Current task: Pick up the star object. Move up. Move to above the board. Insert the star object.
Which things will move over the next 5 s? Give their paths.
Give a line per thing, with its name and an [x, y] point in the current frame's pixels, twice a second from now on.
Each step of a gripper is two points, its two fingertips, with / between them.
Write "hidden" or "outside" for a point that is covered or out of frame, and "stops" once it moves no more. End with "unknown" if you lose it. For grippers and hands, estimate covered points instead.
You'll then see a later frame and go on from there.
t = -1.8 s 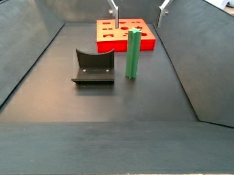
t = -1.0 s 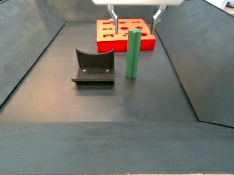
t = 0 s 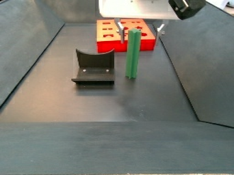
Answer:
green star-shaped peg: [133, 54] [137, 54] [139, 54] [139, 53] [139, 43] [141, 30] [144, 14] [141, 1] hidden hidden hidden
gripper: [124, 42]/[153, 44] [133, 44]/[146, 45] [134, 44]/[147, 45] [133, 43]/[146, 44] [132, 35]/[146, 36] [135, 20]/[149, 20] outside outside outside outside outside

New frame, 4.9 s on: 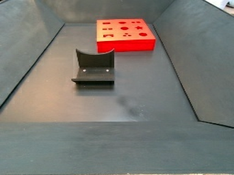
green star-shaped peg: hidden [132, 0] [133, 1] [134, 1] [134, 3] [135, 5] [137, 6] [138, 7] [140, 8] [141, 8] [141, 9]

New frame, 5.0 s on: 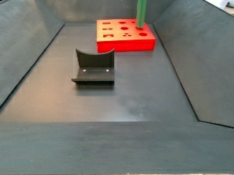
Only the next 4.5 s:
green star-shaped peg: [141, 9] [141, 9] [141, 9] [140, 9] [140, 10] [140, 11] [140, 13] [140, 15] [139, 17] [139, 19]
gripper: outside outside outside outside outside outside/[146, 0] [138, 2]/[146, 3] [137, 8]/[145, 9] [135, 12]/[143, 14] [135, 13]/[143, 14]

